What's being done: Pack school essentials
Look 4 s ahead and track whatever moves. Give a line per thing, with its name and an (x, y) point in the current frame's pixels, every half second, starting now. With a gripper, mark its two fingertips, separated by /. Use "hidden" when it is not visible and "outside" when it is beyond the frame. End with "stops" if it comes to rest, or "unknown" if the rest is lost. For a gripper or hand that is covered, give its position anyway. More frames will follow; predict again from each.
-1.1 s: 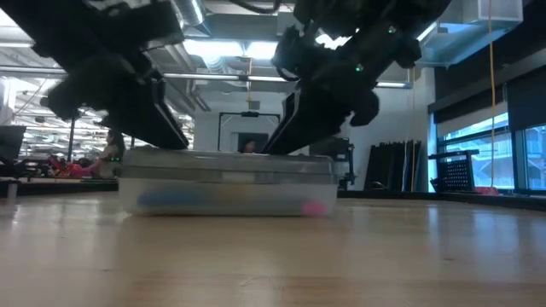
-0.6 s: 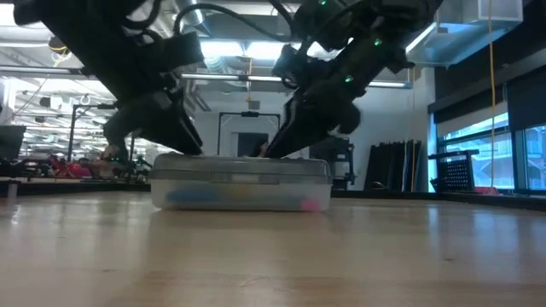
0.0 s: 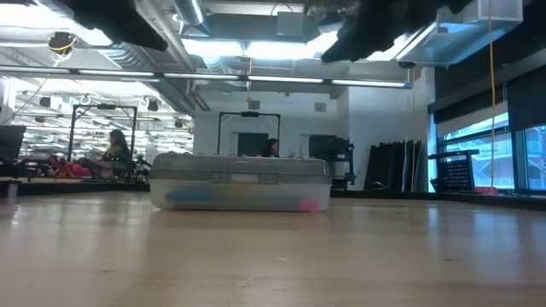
robot's left gripper: (167, 49)/(167, 48) (142, 19)/(142, 19) (127, 20)/(127, 20) (123, 50)/(123, 50) (125, 57)/(125, 57) stops
robot's right gripper: (322, 62)/(322, 63) (378, 35)/(378, 35) (413, 28)/(413, 28) (430, 44)/(430, 44) (435, 68)/(434, 68) (437, 83)/(436, 83) stops

